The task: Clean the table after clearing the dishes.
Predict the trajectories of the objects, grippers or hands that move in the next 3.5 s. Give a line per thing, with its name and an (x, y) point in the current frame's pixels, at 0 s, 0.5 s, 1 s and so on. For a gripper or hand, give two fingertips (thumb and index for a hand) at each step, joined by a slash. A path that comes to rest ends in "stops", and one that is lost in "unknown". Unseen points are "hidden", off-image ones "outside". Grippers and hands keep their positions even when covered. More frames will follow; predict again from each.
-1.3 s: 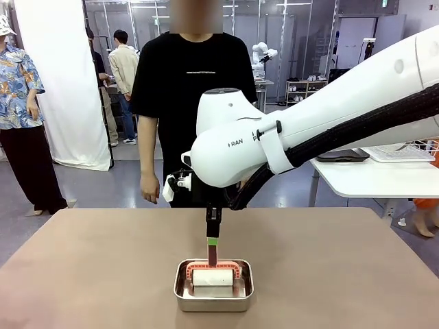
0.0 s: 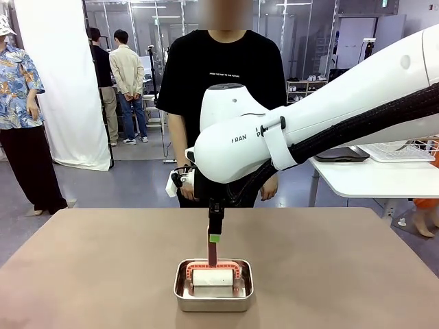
human hand on the left: (197, 195)/(197, 201) (179, 196)/(178, 202) (173, 197)/(171, 203) (173, 199)/(171, 205) stops
human hand on the right: (261, 195)/(263, 201) (244, 196)/(246, 202) (240, 197)/(241, 203) stops
robot's right gripper: (216, 217)/(214, 240) (216, 218)/(214, 240) (218, 202)/(211, 219) (274, 175)/(267, 163) (362, 181)/(368, 150) (428, 203)/outside outside (438, 213)/outside

